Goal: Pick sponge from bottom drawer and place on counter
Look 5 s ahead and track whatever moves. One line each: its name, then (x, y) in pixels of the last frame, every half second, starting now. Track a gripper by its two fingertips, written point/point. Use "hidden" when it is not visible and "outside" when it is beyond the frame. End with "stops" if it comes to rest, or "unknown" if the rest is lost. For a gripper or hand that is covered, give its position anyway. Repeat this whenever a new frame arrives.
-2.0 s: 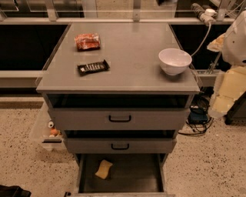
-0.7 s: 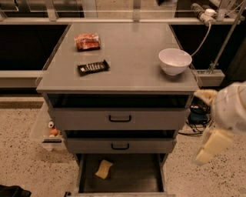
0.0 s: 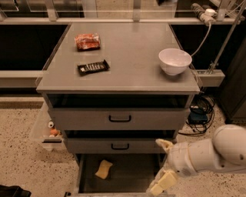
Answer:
robot gripper: (149, 194)/(156, 141) (149, 195)/(156, 144) (141, 190)/(153, 144) (133, 184)/(149, 144) (131, 185)/(148, 147) (122, 189)/(141, 153) (111, 190)/(132, 158) (101, 189)/(123, 159) (100, 187)/(122, 159) (98, 186)/(121, 159) (95, 184)/(116, 157)

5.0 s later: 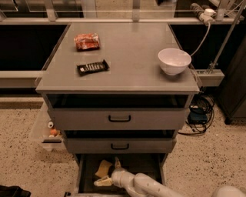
robot gripper: (95, 184)/(116, 157) (92, 180)/(113, 156) (91, 178)/(110, 155) (92, 178)/(111, 155) (95, 178)/(114, 155) (100, 177)/(117, 155) (99, 178)/(116, 155) (96, 180)/(114, 155) (95, 183)/(112, 157) (93, 185)/(111, 158) (90, 185)/(108, 158)

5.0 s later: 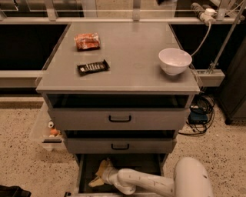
yellow sponge: (104, 169) (104, 169) (104, 169) (104, 169) (104, 169) (103, 169) (103, 168) (103, 169) (109, 168) (115, 172) (121, 177)
robot gripper: (90, 185)/(108, 158) (89, 183)/(107, 157) (90, 182)/(108, 157) (92, 182)/(109, 157) (94, 181)/(111, 157) (95, 178)/(109, 159) (96, 175)/(108, 160) (96, 175)/(107, 161) (102, 174)/(113, 160) (108, 177)/(120, 164) (114, 181)/(126, 168)

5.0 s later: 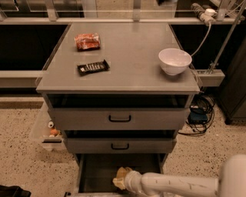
yellow sponge: (121, 177) (125, 179) (123, 180) (115, 181) (104, 180) (102, 175) (101, 174) (102, 166) (94, 155) (105, 145) (108, 137)
robot gripper: (114, 181)/(126, 168) (118, 182)/(130, 170) (115, 180)/(127, 171) (107, 178)/(119, 171) (96, 177)/(108, 169) (94, 167)/(106, 159) (94, 166)/(105, 158) (94, 158)/(106, 150) (85, 147)/(96, 140) (95, 138)/(106, 130) (98, 130)/(109, 122)

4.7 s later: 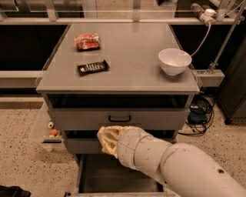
yellow sponge: (108, 142) (108, 135) (110, 112) (114, 81) (117, 50) (124, 47) (137, 48) (143, 52) (142, 53) stops
robot gripper: (98, 135)/(109, 127) (98, 127)/(108, 120) (98, 103)/(110, 93) (100, 72)/(113, 56) (101, 40)/(116, 20) (108, 36)/(124, 18) (125, 36)/(140, 22) (136, 39)/(150, 28) (136, 41)/(149, 31) stops

